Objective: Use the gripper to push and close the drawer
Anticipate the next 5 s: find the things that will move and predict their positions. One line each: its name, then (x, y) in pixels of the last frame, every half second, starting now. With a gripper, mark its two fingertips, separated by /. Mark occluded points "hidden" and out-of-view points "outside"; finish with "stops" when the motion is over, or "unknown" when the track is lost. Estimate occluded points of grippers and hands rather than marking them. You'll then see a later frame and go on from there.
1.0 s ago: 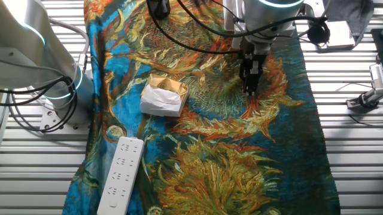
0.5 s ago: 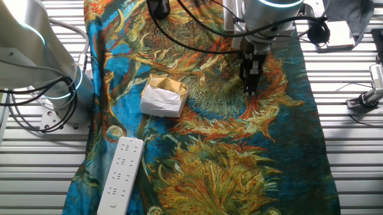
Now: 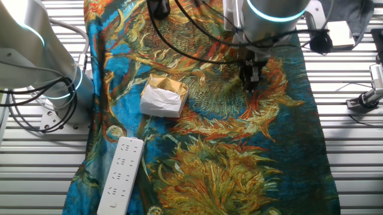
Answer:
gripper: (242, 67)/(246, 88) (244, 76)/(244, 80) (243, 78)/(243, 78) (241, 78)/(241, 78) (255, 82)/(255, 82) (270, 98)/(270, 98) (286, 92)/(286, 92) (290, 72)/(290, 72) (290, 53)/(290, 53) (285, 47)/(285, 47) (283, 44)/(283, 44)

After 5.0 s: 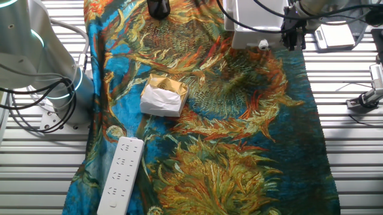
white plastic drawer: (261, 23) (261, 23) (261, 23) (261, 23) (261, 23) (261, 23) (263, 20) (259, 9) (256, 3) (254, 1) (254, 1)
gripper: (283, 43)/(283, 43) (283, 43)/(283, 43) (282, 44)/(282, 44) (283, 44)/(283, 44) (282, 43)/(282, 43) (284, 41)/(284, 41) (285, 32)/(286, 37) (282, 16)/(287, 34) (282, 6)/(287, 28) (283, 0)/(287, 24) outside/(289, 21)

